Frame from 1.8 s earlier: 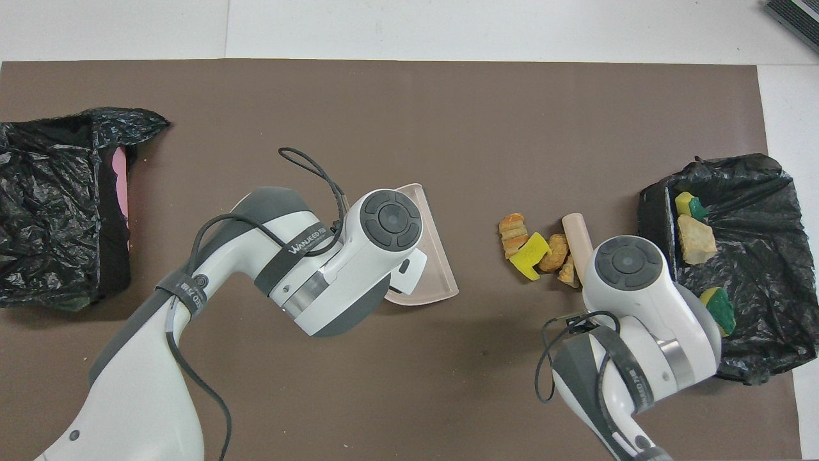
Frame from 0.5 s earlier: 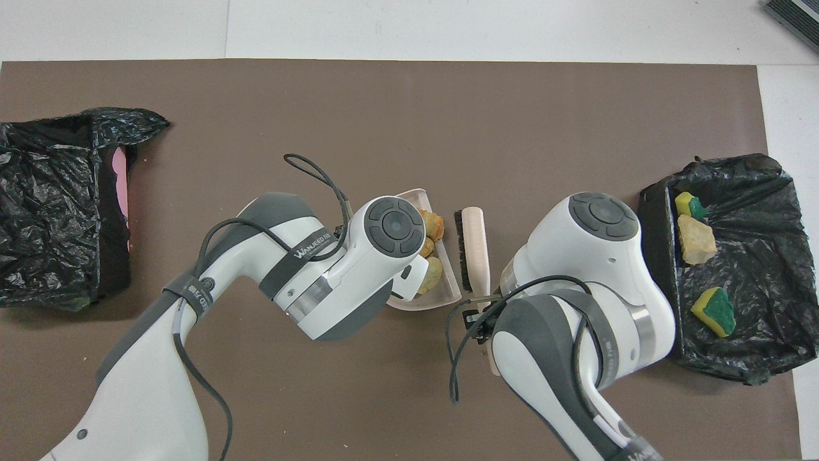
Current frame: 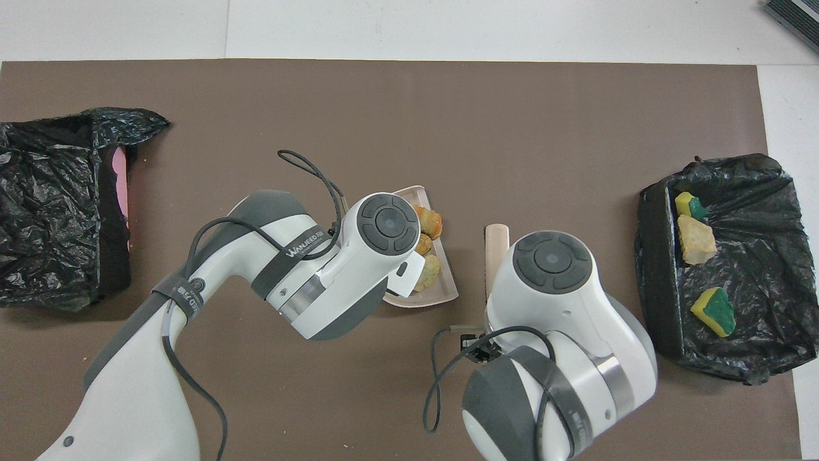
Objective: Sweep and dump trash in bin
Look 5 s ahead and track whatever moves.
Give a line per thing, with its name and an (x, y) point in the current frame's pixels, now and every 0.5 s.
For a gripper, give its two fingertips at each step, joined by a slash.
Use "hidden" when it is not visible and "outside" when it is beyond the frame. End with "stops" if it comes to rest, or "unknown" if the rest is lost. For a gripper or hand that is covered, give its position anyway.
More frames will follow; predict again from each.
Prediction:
beige dustpan: (390, 256) (360, 242) (288, 209) (165, 193) (60, 202) (0, 219) (0, 233) hidden (28, 222) (142, 205) (263, 193)
beige hand brush: (496, 307) (473, 352) (436, 370) (434, 374) stops
yellow sponge piece: hidden (376, 220) (295, 187) (171, 173) hidden hidden hidden (33, 213) (40, 214) hidden hidden
orange striped pastry piece: (427, 222) (400, 205) (326, 172) (207, 156) (83, 161) (8, 178) (29, 215) (69, 249) (69, 245) hidden hidden
brown nugget: (416, 245) (387, 236) (310, 205) (192, 189) (73, 193) (0, 207) (19, 226) (67, 223) (70, 220) hidden hidden
pale yellow food chunk: (425, 271) (395, 263) (318, 232) (201, 217) (84, 222) (8, 237) (22, 237) (69, 185) (68, 186) hidden hidden
robot's left gripper: (344, 274)/(339, 258) (310, 258)/(306, 240) (217, 226)/(213, 208) (92, 219)/(87, 200) outside outside outside outside outside (82, 254)/(66, 239) (236, 245)/(217, 237)
robot's right gripper: (509, 359)/(493, 359) (489, 405)/(473, 405) (442, 415)/(427, 415) (440, 416)/(426, 416) (446, 431)/(431, 430) (445, 422)/(431, 422) (453, 413)/(417, 415) (494, 321)/(444, 315) (581, 247)/(528, 239) (655, 218)/(593, 211) (765, 205)/(693, 193)

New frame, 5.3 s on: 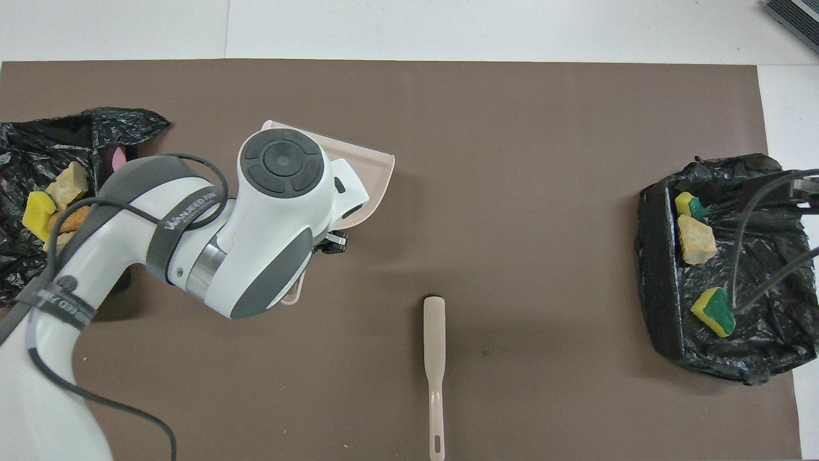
beige dustpan: (322, 190) (383, 182) (417, 178) (420, 182) stops
robot's left gripper: (310, 244)/(292, 240) (393, 222)/(375, 222) (424, 215)/(407, 215) (432, 218)/(409, 217) (442, 205)/(392, 205) (363, 201)/(302, 201) (214, 200)/(139, 194) (79, 228)/outside (26, 255)/outside (44, 254)/outside (42, 255)/outside
robot's right gripper: outside/(742, 201) (818, 225)/(743, 217) (805, 219)/(733, 210) stops

